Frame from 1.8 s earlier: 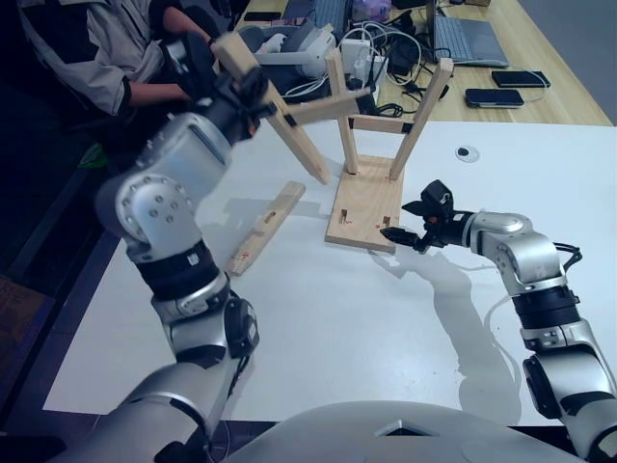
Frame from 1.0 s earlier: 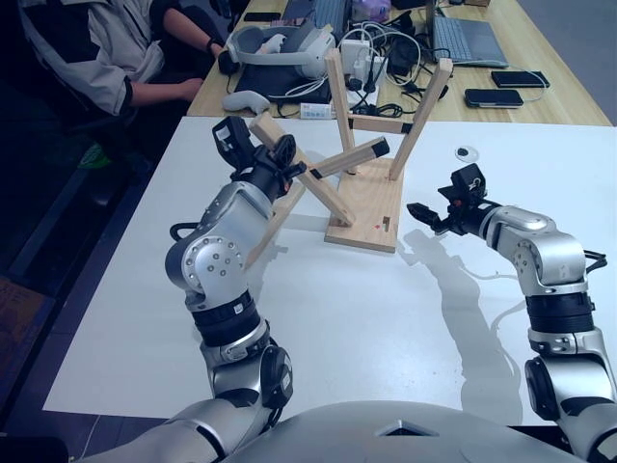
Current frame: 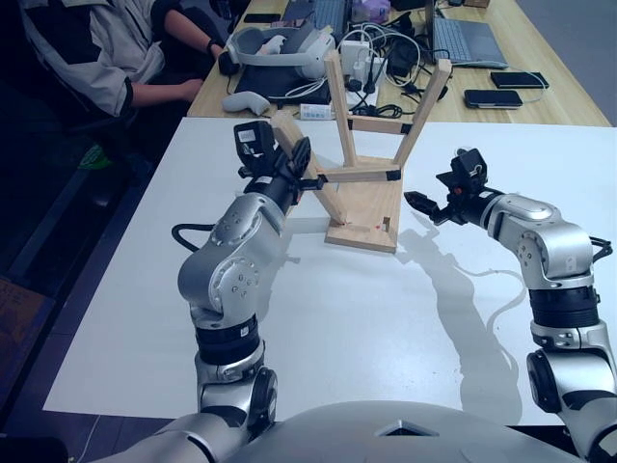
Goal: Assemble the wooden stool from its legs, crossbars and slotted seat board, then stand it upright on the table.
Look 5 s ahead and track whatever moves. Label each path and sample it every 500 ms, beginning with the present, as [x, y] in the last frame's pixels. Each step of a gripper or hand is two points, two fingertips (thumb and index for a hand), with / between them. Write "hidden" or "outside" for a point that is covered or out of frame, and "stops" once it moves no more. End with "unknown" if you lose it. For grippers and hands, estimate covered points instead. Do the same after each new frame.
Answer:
wooden stool leg: [310, 168] [312, 165] [313, 168] [315, 176] stops
wooden stool leg: hidden hidden hidden [267, 228] [267, 228] [267, 228] [267, 228] [267, 228] [267, 228] [269, 217] [271, 206]
wooden stool leg: [342, 112] [342, 112] [344, 113] [346, 114] [346, 115] [334, 120] [327, 117] [321, 115] stops
wooden stool leg: [421, 119] [421, 119] [422, 121] [424, 125] [424, 125] [409, 123] [404, 118] [399, 114] stops
wooden crossbar with black ends: [360, 175] [361, 171] [362, 178] [364, 190] [364, 193] [366, 191] [367, 187] stops
wooden crossbar with black ends: [380, 124] [380, 124] [381, 126] [383, 130] [384, 130] [370, 129] [365, 126] [360, 123] stops
left gripper: [278, 135]/[307, 138] [279, 132]/[308, 134] [279, 127]/[312, 129] [278, 122]/[318, 124] [201, 0]/[253, 0] [301, 87]/[344, 104] [266, 43]/[313, 52] [231, 0]/[281, 0] [241, 221]/[273, 231] [244, 220]/[272, 228] [248, 218]/[272, 225]
right gripper: [404, 194]/[436, 176] [452, 88]/[497, 86] [472, 66]/[527, 66] [473, 99]/[536, 91] [466, 118]/[529, 105] [457, 123]/[518, 110] [452, 127]/[510, 114] [447, 131]/[503, 118] [444, 136]/[495, 126] [447, 135]/[499, 127] [450, 134]/[504, 127]
hand on the left: [201, 82]/[201, 94] [201, 83]/[201, 94] [202, 83]/[202, 95] [204, 84]/[203, 95] outside [205, 89]/[205, 99] outside outside [276, 0]/[286, 3] stops
hand on the right: [218, 58]/[226, 55] [218, 58]/[226, 55] [219, 59]/[226, 56] [220, 60]/[227, 57] outside [246, 12]/[256, 7] outside outside outside outside outside

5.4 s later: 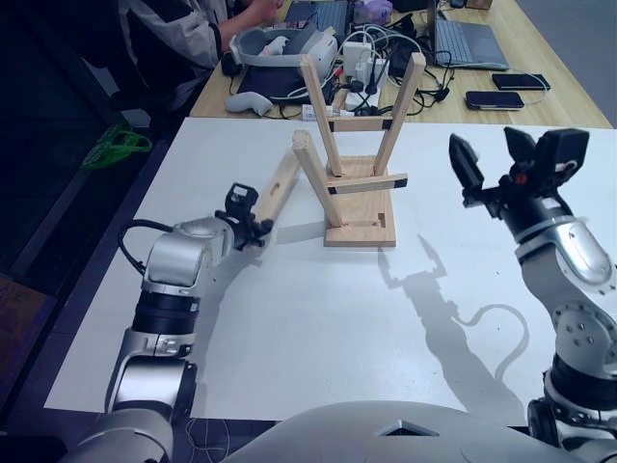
wooden stool leg: [273, 197] hidden hidden [362, 6] [396, 12] [435, 21] [489, 41] [501, 81] [484, 136] [466, 173] [451, 179]
left gripper: [251, 217]/[272, 223] [217, 81]/[244, 84] [240, 10]/[272, 12] [330, 30]/[366, 40] [353, 36]/[386, 55] [363, 38]/[397, 66] [323, 25]/[368, 57] [289, 35]/[338, 61] [259, 61]/[306, 74] [243, 74]/[290, 78] [248, 68]/[294, 72]
right gripper: [452, 133]/[507, 127] [460, 94]/[514, 95] [465, 70]/[519, 75] outside outside outside [535, 5]/[564, 0] [521, 43]/[547, 40] [497, 108]/[520, 107] [475, 151]/[496, 150] [461, 157]/[481, 155]
hand on the left: [273, 0]/[282, 3] [272, 0]/[282, 3] [271, 0]/[281, 3] [269, 0]/[279, 3] [265, 0]/[278, 2] [262, 0]/[277, 2] [264, 0]/[278, 2] [264, 0]/[279, 2] [265, 0]/[279, 2] [265, 0]/[280, 2] [227, 60]/[233, 66]

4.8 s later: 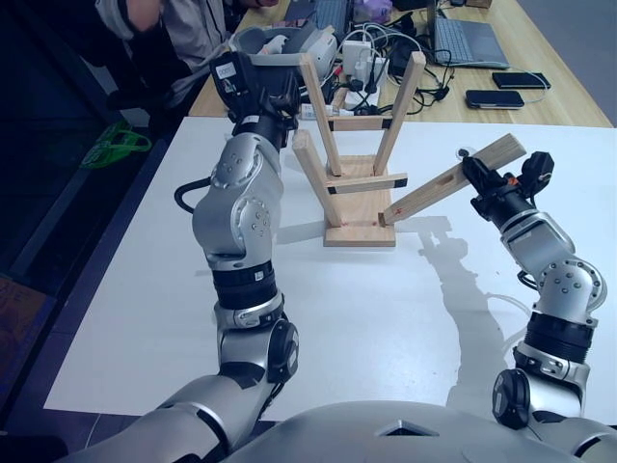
slotted wooden seat board: [359, 200] [357, 200] [355, 200] [359, 199] [370, 200] [387, 198] [382, 203] [378, 202] [375, 208] [372, 215] [366, 222]
wooden stool leg: [317, 178] [315, 177] [313, 177] [321, 180] [352, 184] [377, 181] [373, 189] [369, 187] [362, 196] [356, 205] [328, 209]
wooden stool leg: [454, 179] [447, 177] [442, 177] [437, 166] [447, 163] [464, 158] [456, 161] [452, 160] [450, 169] [447, 178] [433, 197]
wooden stool leg: [321, 115] [320, 115] [319, 115] [313, 118] [321, 123] [338, 121] [328, 128] [327, 126] [321, 132] [315, 138] [316, 137]
wooden stool leg: [399, 114] [398, 114] [397, 114] [389, 112] [393, 109] [412, 105] [399, 108] [397, 108] [395, 113] [392, 119] [398, 128]
wooden crossbar with black ends: [367, 183] [364, 183] [362, 183] [370, 182] [398, 179] [420, 176] [415, 180] [411, 181] [406, 191] [402, 201] [380, 213]
wooden crossbar with black ends: [360, 123] [359, 123] [358, 123] [352, 123] [358, 124] [376, 122] [364, 126] [362, 126] [359, 132] [356, 138] [357, 143]
left gripper: [247, 69]/[293, 73] [250, 66]/[296, 69] [248, 66]/[294, 69] [245, 64]/[291, 67] [238, 59]/[283, 60] [241, 56]/[287, 57] [245, 59]/[290, 61] [249, 54]/[295, 55] [244, 31]/[293, 32] [239, 8]/[291, 10] [242, 1]/[294, 2]
right gripper: [464, 158]/[484, 156] [457, 154]/[476, 152] [449, 157]/[469, 154] [439, 146]/[458, 143] [443, 147]/[462, 144] [459, 143]/[477, 139] [448, 149]/[468, 144] [438, 159]/[457, 153] [438, 160]/[457, 155] [439, 161]/[457, 156] [426, 172]/[440, 158]
hand on the left: [265, 0]/[280, 2] [169, 150]/[164, 162] [174, 140]/[171, 150] [177, 138]/[174, 149] outside outside outside outside outside outside outside

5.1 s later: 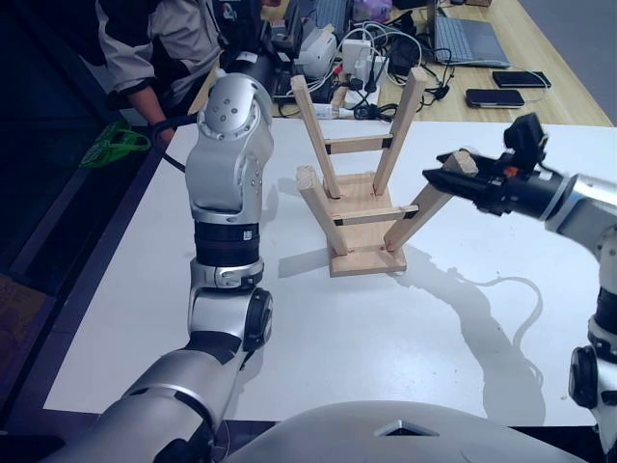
slotted wooden seat board: [364, 223] [364, 223] [364, 203] [369, 183] [374, 192] [374, 192] [374, 192] [374, 192] [377, 190] [388, 184] [392, 182]
wooden stool leg: [322, 209] [324, 210] [333, 176] [340, 144] [335, 164] [335, 164] [335, 164] [335, 164] [337, 160] [345, 142] [354, 143]
wooden stool leg: [430, 201] [434, 200] [426, 200] [422, 185] [433, 171] [433, 171] [433, 171] [433, 171] [433, 171] [433, 166] [442, 163]
wooden stool leg: [316, 137] [317, 137] [351, 111] [376, 87] [349, 102] [349, 102] [349, 102] [349, 103] [356, 102] [382, 93] [382, 92]
wooden stool leg: [399, 130] [400, 130] [423, 133] [441, 123] [425, 109] [425, 109] [425, 109] [426, 109] [432, 111] [454, 111] [455, 106]
wooden crossbar with black ends: [376, 215] [378, 215] [377, 196] [377, 172] [382, 176] [382, 176] [382, 176] [382, 177] [383, 176] [387, 164] [396, 162]
wooden crossbar with black ends: [358, 144] [358, 144] [385, 131] [403, 113] [385, 114] [385, 114] [385, 114] [385, 114] [392, 114] [416, 109] [417, 107]
left gripper: [243, 0]/[294, 0] [285, 2]/[325, 16] [321, 2]/[342, 34] [323, 0]/[342, 19] [316, 0]/[339, 11] outside outside outside [228, 76]/[268, 79] [230, 90]/[269, 92] [239, 79]/[281, 82]
right gripper: [423, 174]/[437, 158] [454, 93]/[470, 79] [421, 125]/[437, 116] [406, 135]/[417, 123] [466, 26]/[485, 24] [475, 10]/[496, 9] [462, 22]/[483, 20] [447, 46]/[467, 41] [423, 100]/[443, 89] [413, 116]/[430, 101] [424, 192]/[435, 168]

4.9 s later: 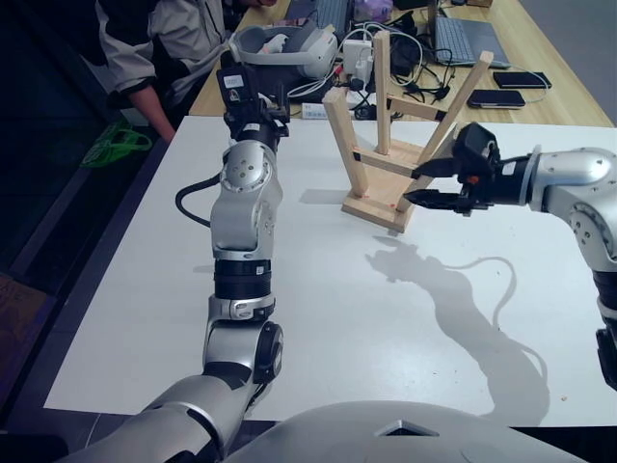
slotted wooden seat board: [388, 184] [402, 178] [399, 179] [434, 186] [434, 186] [415, 177] [389, 176] [383, 171] [380, 169] [386, 160] [388, 158]
wooden stool leg: [345, 142] [373, 144] [366, 143] [438, 164] [438, 164] [443, 137] [457, 138] [465, 140] [468, 149] [468, 154] [471, 149]
wooden stool leg: [432, 168] [464, 154] [459, 156] [519, 153] [519, 153] [509, 167] [481, 194] [465, 211] [456, 219] [451, 214] [457, 209]
wooden stool leg: [383, 93] [381, 91] [381, 91] [399, 107] [399, 107] [417, 78] [424, 78] [441, 87] [443, 95] [450, 95] [446, 92]
wooden stool leg: [455, 110] [454, 98] [453, 100] [470, 96] [470, 96] [473, 109] [454, 133] [444, 161] [441, 167] [443, 157] [440, 156]
wooden crossbar with black ends: [387, 163] [416, 158] [412, 158] [472, 167] [472, 167] [467, 156] [457, 173] [456, 179] [455, 186] [452, 185] [453, 181]
wooden crossbar with black ends: [416, 109] [417, 102] [416, 103] [434, 110] [434, 110] [443, 102] [438, 114] [439, 124] [436, 132] [440, 130] [437, 127]
left gripper: [239, 79]/[281, 82] [238, 77]/[281, 81] [238, 77]/[281, 80] [255, 58]/[296, 67] [307, 37]/[337, 58] [254, 89]/[293, 95] [228, 75]/[271, 80] [224, 73]/[267, 77] [218, 69]/[261, 72] [214, 69]/[258, 72] [232, 105]/[273, 107]
right gripper: [404, 196]/[413, 172] [454, 187]/[469, 163] [406, 199]/[415, 171] [489, 180]/[495, 159] [448, 178]/[456, 152] [443, 166]/[457, 143] [436, 170]/[457, 153] [432, 168]/[459, 159] [431, 175]/[460, 166] [430, 177]/[458, 169] [428, 173]/[448, 159]

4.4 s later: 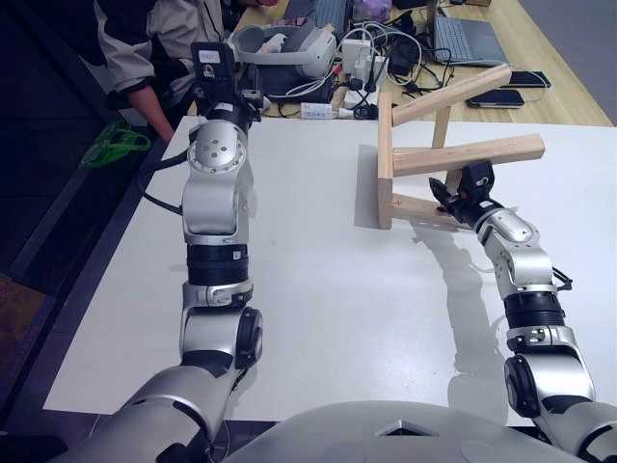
slotted wooden seat board: [386, 160] [388, 158] [389, 156] [391, 154] [385, 147] [378, 141] [374, 124] [377, 100] [396, 85] [400, 83] [400, 83]
wooden stool leg: [468, 155] [470, 150] [473, 144] [475, 139] [470, 136] [466, 134] [464, 130] [466, 128] [431, 165] [422, 174] [422, 174]
wooden stool leg: [450, 215] [456, 210] [462, 205] [468, 200] [451, 199] [435, 199] [419, 194] [402, 188] [357, 171] [346, 167] [346, 167]
wooden stool leg: [450, 95] [447, 92] [443, 89] [440, 86] [438, 83] [436, 80] [439, 73] [447, 68] [433, 102] [429, 111] [429, 111]
wooden stool leg: [443, 157] [440, 156] [437, 155] [434, 154] [427, 152] [421, 149] [414, 147] [404, 138] [376, 115] [369, 110] [369, 110]
wooden crossbar with black ends: [452, 186] [452, 182] [453, 178] [453, 174] [447, 173] [441, 172] [434, 167] [428, 163] [392, 171] [383, 173] [383, 173]
wooden crossbar with black ends: [441, 130] [438, 127] [435, 124] [432, 122] [429, 118] [427, 114] [425, 108] [421, 105] hidden hidden hidden
left gripper: [210, 62]/[255, 65] [228, 97]/[270, 100] [246, 133]/[285, 136] [264, 169]/[300, 172] [257, 162]/[293, 164] [250, 154]/[287, 156] [245, 149]/[283, 150] [243, 144]/[280, 146] [243, 140]/[280, 142] [264, 149]/[302, 150] [284, 161]/[322, 162]
right gripper: [430, 178]/[460, 172] [428, 174]/[450, 161] [426, 169]/[440, 150] [424, 164]/[430, 139] [415, 154]/[421, 130] [405, 144]/[412, 121] [400, 128]/[412, 104] [402, 119]/[426, 89] [406, 133]/[441, 121] [424, 147]/[459, 141] [450, 158]/[485, 156]

